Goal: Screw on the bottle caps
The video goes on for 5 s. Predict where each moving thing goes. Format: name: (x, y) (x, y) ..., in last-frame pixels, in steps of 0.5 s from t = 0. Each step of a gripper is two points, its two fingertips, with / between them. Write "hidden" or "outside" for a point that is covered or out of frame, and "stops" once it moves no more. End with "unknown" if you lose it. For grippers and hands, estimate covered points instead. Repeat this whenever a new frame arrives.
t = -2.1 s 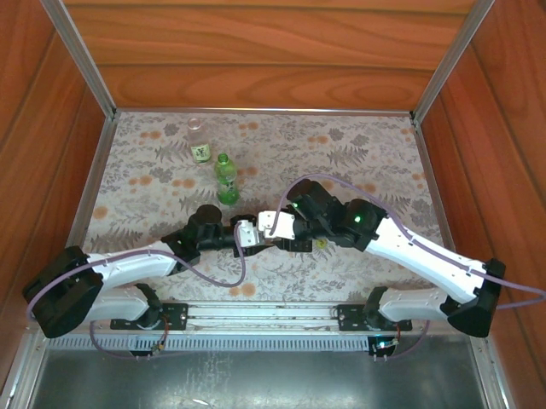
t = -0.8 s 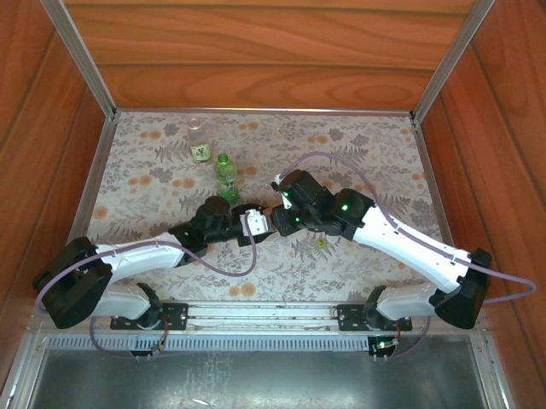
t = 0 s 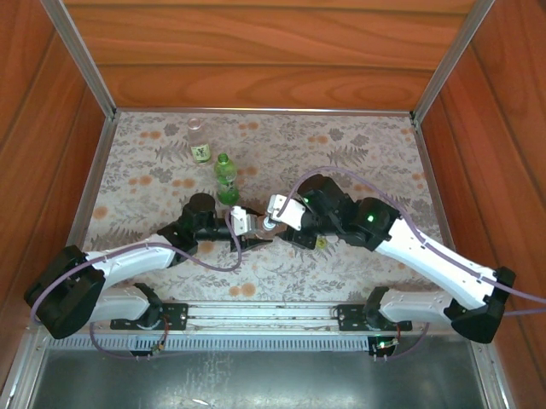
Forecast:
amber drink bottle: (267, 234) (265, 238) (264, 231) (265, 230) (265, 239) (265, 233) (267, 216) (273, 212) (275, 230) (275, 229) (279, 206)
white bottle cap: (269, 223) (268, 227) (265, 218) hidden (265, 226) (265, 219) (269, 201) (274, 196) (276, 214) (275, 219) hidden
robot's left gripper: (270, 220)/(271, 240) (272, 227)/(271, 248) (267, 220)/(269, 240) (269, 212)/(272, 231) (274, 231)/(269, 251) (274, 233)/(268, 254) (265, 190)/(274, 206) (275, 191)/(282, 209) (284, 221)/(281, 241) (284, 223)/(280, 243) (281, 187)/(291, 203)
robot's right gripper: (278, 235)/(283, 216) (266, 237)/(268, 222) (263, 226)/(268, 218) (267, 237)/(279, 221) (261, 246)/(262, 223) (257, 237)/(257, 226) (258, 188)/(266, 183) (265, 194)/(277, 182) (266, 229)/(270, 210) (264, 223)/(266, 212) (277, 179)/(285, 175)

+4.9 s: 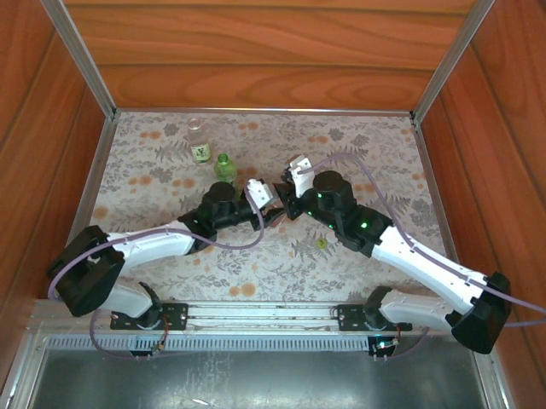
amber drink bottle: (279, 206) (282, 207) (278, 235) (278, 233) (276, 214) (275, 211) (275, 226) (277, 217) (280, 207) (283, 204) (286, 203)
white bottle cap: hidden (288, 190) (280, 220) (280, 216) hidden hidden (278, 215) (281, 199) (285, 190) (288, 186) (292, 185)
robot's left gripper: (282, 192)/(290, 209) (284, 192)/(292, 210) (287, 223)/(285, 244) (287, 228)/(284, 248) (281, 191)/(289, 209) (279, 194)/(286, 212) (285, 220)/(283, 240) (283, 206)/(287, 225) (280, 189)/(290, 205) (279, 192)/(287, 209) (284, 203)/(287, 222)
robot's right gripper: (273, 185)/(281, 180) (275, 188)/(289, 177) (275, 222)/(282, 205) (270, 227)/(273, 217) (274, 184)/(282, 179) (276, 191)/(288, 182) (272, 221)/(276, 207) (274, 204)/(279, 196) (281, 182)/(290, 179) (290, 189)/(311, 176) (276, 204)/(288, 190)

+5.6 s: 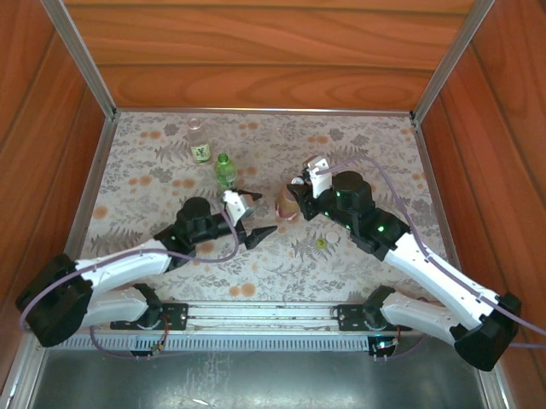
amber drink bottle: (289, 201) (297, 171) (298, 152) stops
white bottle cap: (297, 182) hidden hidden (300, 130) stops
green plastic bottle: (226, 180) (226, 180) (226, 180) (226, 180) (226, 180) (226, 180) (226, 180) (227, 181) (237, 189) (250, 210) (261, 226)
robot's left gripper: (263, 196)/(277, 226) (224, 206)/(247, 228) (222, 205)/(246, 227) (204, 191)/(230, 208) (209, 166)/(232, 186) (216, 158)/(236, 178) (224, 157)/(240, 176) (228, 160)/(239, 175) (241, 170)/(248, 186) (271, 205)/(273, 224) (270, 207)/(272, 227)
robot's right gripper: (290, 185)/(298, 180) (297, 136)/(306, 134) (292, 131)/(302, 130) (288, 130)/(316, 122) (287, 151)/(314, 137) (289, 161)/(317, 150) (294, 173)/(321, 164) (297, 174)/(325, 165) (305, 194)/(329, 190) (309, 244)/(331, 243) (311, 249)/(327, 250)

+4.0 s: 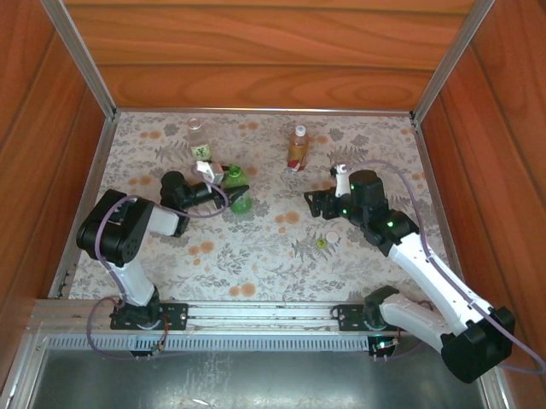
green plastic bottle: (237, 189) (250, 210) (261, 226) stops
robot's left gripper: (242, 170)/(249, 187) (271, 205)/(273, 224) stops
robot's right gripper: (305, 195)/(329, 191) (309, 244)/(331, 244) (311, 249)/(327, 249) (311, 244)/(326, 245) (312, 242)/(324, 242) (314, 241)/(324, 241) (313, 239)/(322, 238) (295, 214)/(305, 211) (277, 197)/(287, 191) (258, 204)/(267, 197) (259, 209)/(268, 202)

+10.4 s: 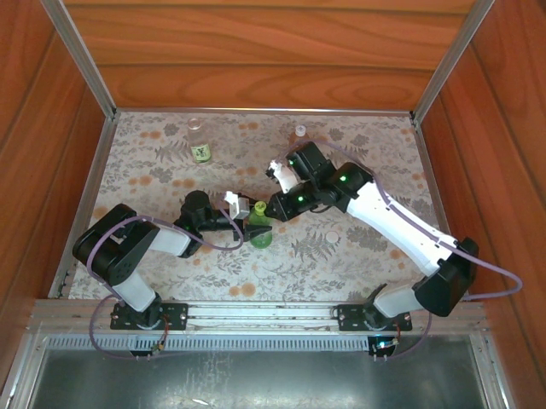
lime green bottle cap: (260, 207) (260, 207) (260, 207) (260, 207) (260, 207) (259, 208) (259, 212) (258, 217) (257, 221) stops
robot's left gripper: (269, 208)/(271, 228) (269, 208)/(271, 228) (269, 208)/(271, 228) (269, 208)/(271, 228) (269, 208)/(271, 228) (268, 208)/(271, 228) (268, 208)/(270, 228) (266, 212)/(267, 234) (269, 220)/(268, 243) stops
robot's right gripper: (265, 214)/(269, 213) (260, 200)/(265, 198) (267, 218)/(270, 217) (258, 203)/(264, 201) (269, 214)/(271, 213) (259, 202)/(264, 200) (263, 220)/(271, 216) (272, 238)/(273, 214) (261, 234)/(258, 214) (256, 234)/(253, 218) (255, 233)/(253, 220)

